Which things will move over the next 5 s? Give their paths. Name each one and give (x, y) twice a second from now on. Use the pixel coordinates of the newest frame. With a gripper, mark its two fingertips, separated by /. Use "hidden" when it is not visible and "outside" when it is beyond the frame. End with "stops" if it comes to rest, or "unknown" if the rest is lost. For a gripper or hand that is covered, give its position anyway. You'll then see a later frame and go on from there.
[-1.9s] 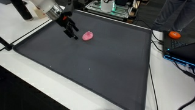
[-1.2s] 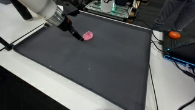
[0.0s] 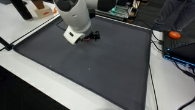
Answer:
gripper: (82, 40)/(95, 40) (84, 41)/(96, 38) (84, 38)/(95, 34) (85, 38)/(96, 33) (86, 37)/(97, 33) (85, 37)/(97, 34) (83, 37)/(95, 37) (77, 36)/(90, 39) (73, 35)/(83, 40) (72, 32)/(78, 39) (75, 30)/(77, 38)

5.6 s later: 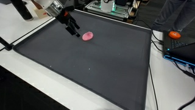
gripper: (79, 29)/(79, 36) (79, 26)/(79, 32) (77, 21)/(80, 27) (77, 18)/(82, 24) (80, 21)/(89, 26) (85, 26)/(96, 27) (83, 30)/(95, 29) (83, 34)/(94, 31) (84, 35)/(93, 33) (86, 35)/(89, 35) (88, 35)/(88, 35)

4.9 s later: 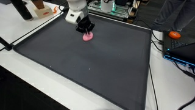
gripper: (88, 35)/(88, 35) (88, 35)/(88, 35) (85, 36)/(91, 34) (83, 34)/(95, 30) (86, 33)/(98, 29) (90, 38)/(102, 33) (89, 41)/(100, 36) (88, 42)/(99, 38) (83, 41)/(96, 40) (81, 39)/(93, 41) (77, 37)/(87, 42)

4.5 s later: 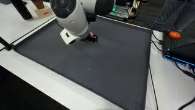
gripper: (80, 39)/(93, 42) (76, 37)/(86, 42) (74, 36)/(80, 43) (75, 33)/(77, 41) (78, 28)/(78, 35) (81, 27)/(79, 34) (84, 27)/(81, 33) (84, 26)/(81, 32) (83, 27)/(80, 33) (82, 29)/(83, 36) (82, 31)/(87, 38)

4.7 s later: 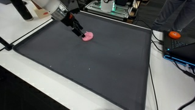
gripper: (82, 29)/(84, 36) (83, 31)/(89, 38) (81, 34)/(91, 38) (80, 36)/(92, 38) (81, 35)/(95, 36) (81, 30)/(96, 30) (82, 29)/(97, 29) (81, 31)/(94, 34) (81, 33)/(90, 38) (83, 30)/(90, 36) (83, 31)/(89, 38)

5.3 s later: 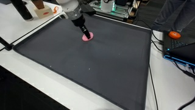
gripper: (84, 32)/(89, 38) (87, 35)/(88, 37) (88, 35)/(88, 36) (88, 35)/(88, 36) (88, 33)/(90, 36) (86, 30)/(91, 36) (84, 28)/(92, 33) (86, 28)/(98, 30) (90, 33)/(103, 32) (91, 37)/(102, 33) (91, 37)/(100, 32)

